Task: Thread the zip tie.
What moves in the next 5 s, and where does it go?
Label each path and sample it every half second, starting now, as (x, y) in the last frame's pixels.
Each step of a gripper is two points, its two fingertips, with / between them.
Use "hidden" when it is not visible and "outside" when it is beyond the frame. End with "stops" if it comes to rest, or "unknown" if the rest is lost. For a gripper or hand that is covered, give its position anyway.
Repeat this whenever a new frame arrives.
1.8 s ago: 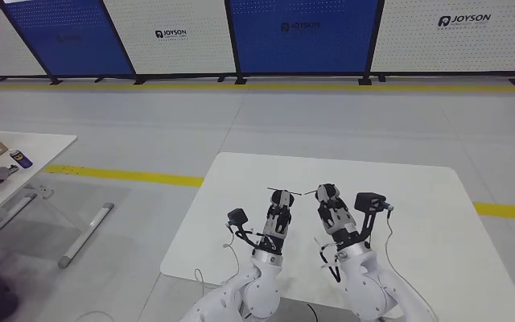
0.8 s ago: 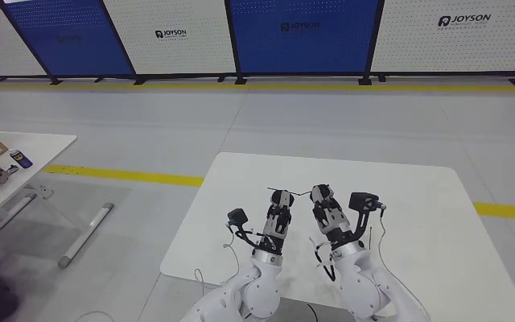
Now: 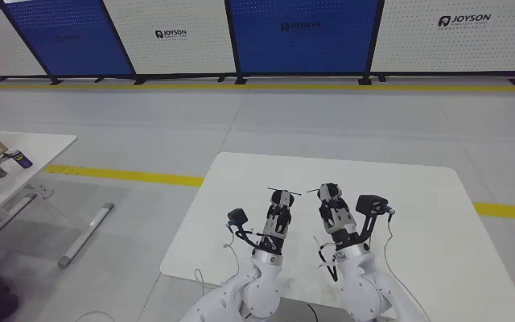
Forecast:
black zip tie: (322, 188) (320, 189) (317, 190) (314, 191) (310, 192) (311, 192) (308, 194) (309, 192) (306, 191) (313, 190) (316, 190)
robot's right gripper: (322, 185)/(322, 185) (319, 187)/(319, 187) (316, 186)/(316, 186) (313, 187)/(313, 187) (308, 190)/(308, 190) (314, 187)/(314, 187) (307, 191)/(307, 191) (310, 189)/(310, 189) (310, 186)/(310, 186) (313, 186)/(313, 186) (316, 187)/(316, 187)

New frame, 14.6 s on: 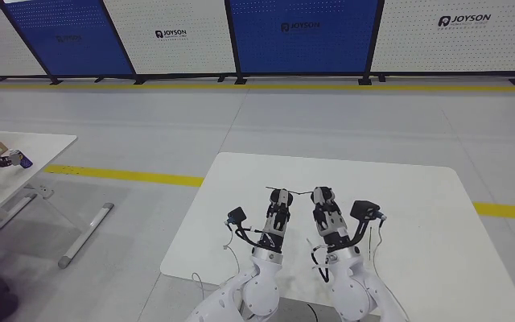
blue spray can: (21, 159) (21, 159) (13, 149) hidden hidden hidden hidden hidden hidden hidden hidden
robot's right gripper: (316, 188)/(316, 188) (317, 187)/(318, 187) (316, 188)/(316, 188) (314, 187)/(315, 187) (309, 190)/(309, 190) (312, 188)/(312, 188) (304, 188)/(305, 188) (309, 187)/(310, 187) (313, 187)/(313, 187) stops

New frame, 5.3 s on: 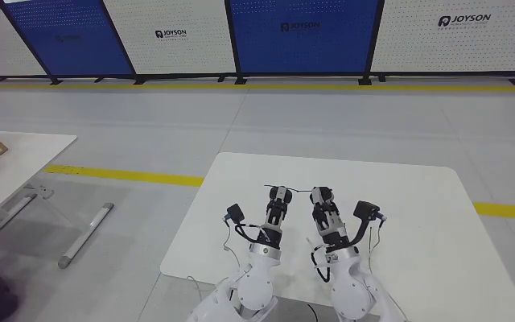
robot's right gripper: (313, 188)/(316, 188) (307, 190)/(312, 191) (308, 190)/(308, 190) (303, 193)/(303, 193) (302, 195)/(310, 196) (307, 189)/(311, 190) (308, 188)/(310, 188) (302, 189)/(303, 189) (301, 190)/(301, 190) (304, 188)/(305, 188) (307, 187)/(308, 187)

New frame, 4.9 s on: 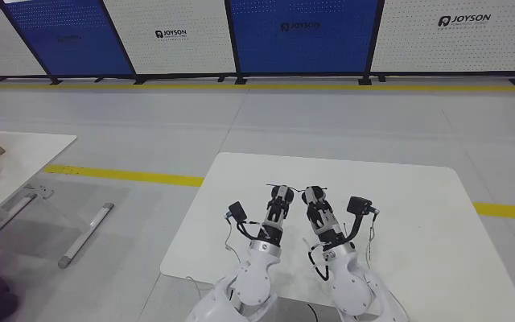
robot's left gripper: (285, 183)/(285, 183) (285, 184)/(285, 183) (285, 185)/(285, 185) (286, 186)/(286, 185) (286, 190)/(290, 184) (289, 189)/(294, 186) stops
robot's right gripper: (307, 187)/(307, 187) (306, 190)/(306, 190) (306, 191)/(306, 191) (307, 190)/(307, 190) (308, 190)/(308, 190) (308, 191)/(308, 191) (307, 191)/(308, 191) (306, 192)/(306, 192) (306, 192)/(306, 192) (306, 191)/(307, 191) (306, 188)/(317, 190)

